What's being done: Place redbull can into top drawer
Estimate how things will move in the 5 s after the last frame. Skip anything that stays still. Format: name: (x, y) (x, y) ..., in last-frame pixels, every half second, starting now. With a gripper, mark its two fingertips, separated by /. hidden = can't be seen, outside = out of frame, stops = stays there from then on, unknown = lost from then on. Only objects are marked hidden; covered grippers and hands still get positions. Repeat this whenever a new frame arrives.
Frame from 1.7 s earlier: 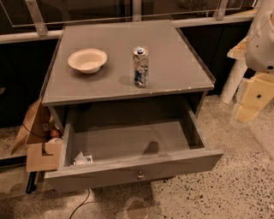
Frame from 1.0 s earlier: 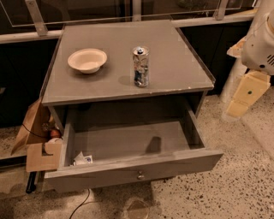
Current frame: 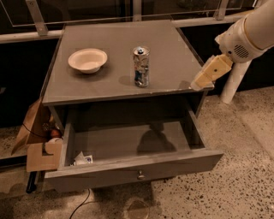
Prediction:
robot gripper: (194, 87)/(216, 39) (176, 81)/(196, 37) (158, 74)/(176, 34) (146, 74)/(164, 36) (139, 77)/(156, 40) (134, 80)/(148, 44) (133, 80)/(143, 52) (134, 77)/(139, 60) (134, 75)/(139, 62) (135, 74)/(139, 63) (137, 75)/(141, 63)

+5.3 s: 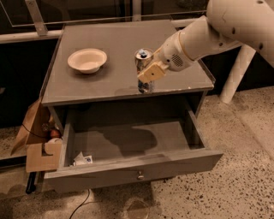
dented Red Bull can: (145, 71) (146, 82) (146, 97) (148, 104) (150, 112) (152, 120) (153, 129) (152, 134) stops
robot gripper: (139, 78)/(144, 65) (139, 89)/(144, 76) (140, 104)/(145, 91) (142, 111)/(147, 98) (144, 119)/(149, 105) (147, 127)/(150, 113) (148, 135)/(152, 122) (147, 139)/(150, 126) (146, 140)/(150, 127) (146, 140)/(150, 127) (146, 147)/(153, 122)

